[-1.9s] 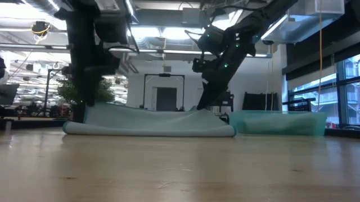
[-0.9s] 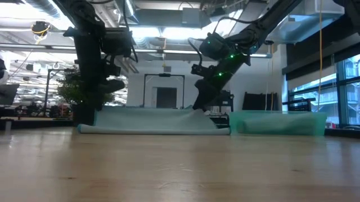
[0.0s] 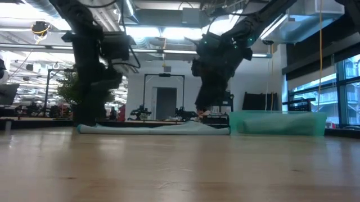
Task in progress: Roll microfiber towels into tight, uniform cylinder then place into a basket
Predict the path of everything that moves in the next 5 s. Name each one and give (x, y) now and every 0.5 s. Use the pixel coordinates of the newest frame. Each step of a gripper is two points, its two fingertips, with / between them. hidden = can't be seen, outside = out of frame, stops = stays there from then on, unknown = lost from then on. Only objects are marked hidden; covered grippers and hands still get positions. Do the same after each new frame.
white microfiber towel with teal trim: (155, 129) (154, 130) (154, 130) (152, 131) (146, 132) (143, 132) (138, 133) (131, 134) (129, 134) (130, 134) (133, 134)
robot's left gripper: (98, 117)/(101, 118) (86, 130)/(88, 130) (81, 130)/(82, 128) (99, 120)/(101, 120) (83, 133)/(84, 133) (101, 119)/(102, 118) (97, 134)/(97, 133) (92, 134)/(92, 132) (107, 119)/(108, 117) (99, 134)/(99, 134) (103, 129)/(104, 128)
robot's right gripper: (196, 104)/(197, 108) (203, 122)/(205, 124) (202, 121)/(204, 123) (204, 127)/(205, 130) (200, 129)/(202, 131) (196, 114)/(198, 117) (200, 132)/(202, 133) (194, 127)/(195, 127) (193, 113)/(192, 117) (188, 124)/(185, 125) (185, 126)/(183, 127)

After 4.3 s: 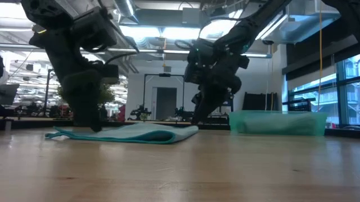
white microfiber towel with teal trim: (129, 134) (132, 134) (133, 134) (133, 134) (133, 134) (133, 134) (129, 134) (129, 131) (129, 120) (144, 122) (148, 126)
robot's left gripper: (100, 130)/(101, 129) (97, 134)/(98, 134) (111, 111)/(112, 109) (103, 97)/(103, 94) (101, 97)/(101, 95) (101, 97)/(101, 95) (102, 97)/(102, 95) (102, 97)/(102, 95) (100, 98)/(100, 96) (95, 101)/(95, 99) (95, 101)/(95, 99)
robot's right gripper: (197, 120)/(193, 123) (188, 132)/(186, 133) (189, 92)/(184, 95) (204, 106)/(190, 108) (202, 136)/(187, 133) (210, 127)/(193, 127) (201, 148)/(188, 147) (183, 135)/(182, 135) (157, 98)/(157, 98) (169, 104)/(169, 104) (174, 108)/(175, 108)

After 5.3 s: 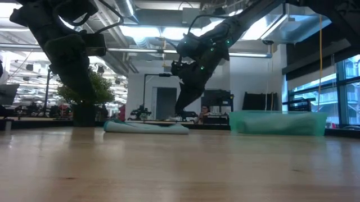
robot's left gripper: (94, 102)/(94, 100) (98, 104)/(98, 104) (103, 103)/(102, 103) (104, 103)/(103, 103) (114, 96)/(113, 96) (115, 96)/(115, 95) (112, 120)/(109, 122) (112, 122)/(111, 125) (109, 135)/(108, 137) (110, 122)/(110, 122) (128, 107)/(128, 107)
robot's right gripper: (176, 109)/(177, 110) (178, 102)/(176, 104) (180, 118)/(177, 119) (185, 136)/(182, 133) (186, 136)/(185, 136) stops

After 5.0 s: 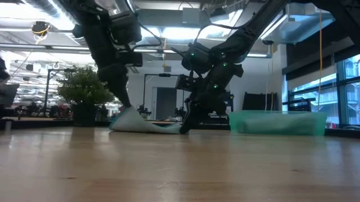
white microfiber towel with teal trim: (144, 125) (149, 125) (153, 124) (155, 122) (156, 123) (153, 126) (152, 128) (152, 128) (151, 128) (154, 128) (156, 128)
robot's left gripper: (128, 107)/(128, 107) (121, 124)/(121, 124) (122, 129)/(122, 129) (122, 130)/(122, 130) (119, 134)/(119, 134) (117, 135)/(117, 135) (121, 118)/(121, 118) (117, 122)/(117, 123) (118, 115)/(117, 117) (131, 110)/(131, 110) (128, 119)/(128, 119)
robot's right gripper: (185, 136)/(185, 136) (184, 136)/(184, 136) (179, 108)/(179, 108) (184, 109)/(184, 110) (191, 110)/(191, 110) (190, 129)/(190, 130) (190, 133)/(191, 133) (189, 131)/(189, 133) (187, 128)/(188, 134) (184, 123)/(186, 130) (191, 105)/(190, 111)

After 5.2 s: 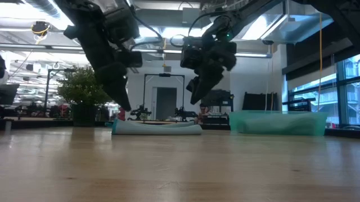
white microfiber towel with teal trim: (156, 128) (156, 128) (155, 128) (154, 126) (154, 120) (155, 117) (158, 119) (159, 120) (159, 120) (162, 120) (163, 120)
robot's left gripper: (130, 111)/(131, 111) (134, 84)/(135, 83) (134, 80)/(135, 79) (134, 80)/(135, 79) (134, 80)/(135, 79) (130, 81)/(129, 79) (124, 81)/(123, 79) (122, 100)/(122, 100) (127, 113)/(127, 114) (136, 107)/(136, 108) (133, 106)/(133, 107)
robot's right gripper: (197, 97)/(192, 103) (192, 122)/(185, 121) (196, 137)/(190, 134) (196, 136)/(195, 136) (190, 108)/(189, 109) (185, 96)/(185, 97) (185, 110)/(185, 111) (185, 106)/(186, 107) (183, 104)/(183, 105) stops

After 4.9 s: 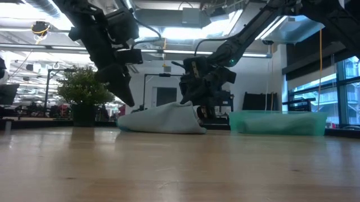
white microfiber towel with teal trim: (163, 120) (163, 120) (160, 120) (157, 117) (155, 118) (159, 124) (162, 126) stops
robot's left gripper: (134, 104)/(133, 104) (131, 113)/(130, 114) (128, 122)/(127, 122) (135, 98)/(135, 98) (130, 98)/(130, 98) (134, 111)/(134, 111) (137, 120)/(137, 120) (135, 132)/(135, 132) stops
robot's right gripper: (182, 104)/(183, 105) (182, 104)/(182, 105) (182, 104)/(182, 105) (183, 108)/(183, 109) (186, 120)/(186, 121) (191, 127)/(191, 127) (193, 129)/(194, 129) (193, 128)/(194, 130) (197, 125)/(200, 128) (213, 111)/(216, 114) (216, 82)/(217, 86)

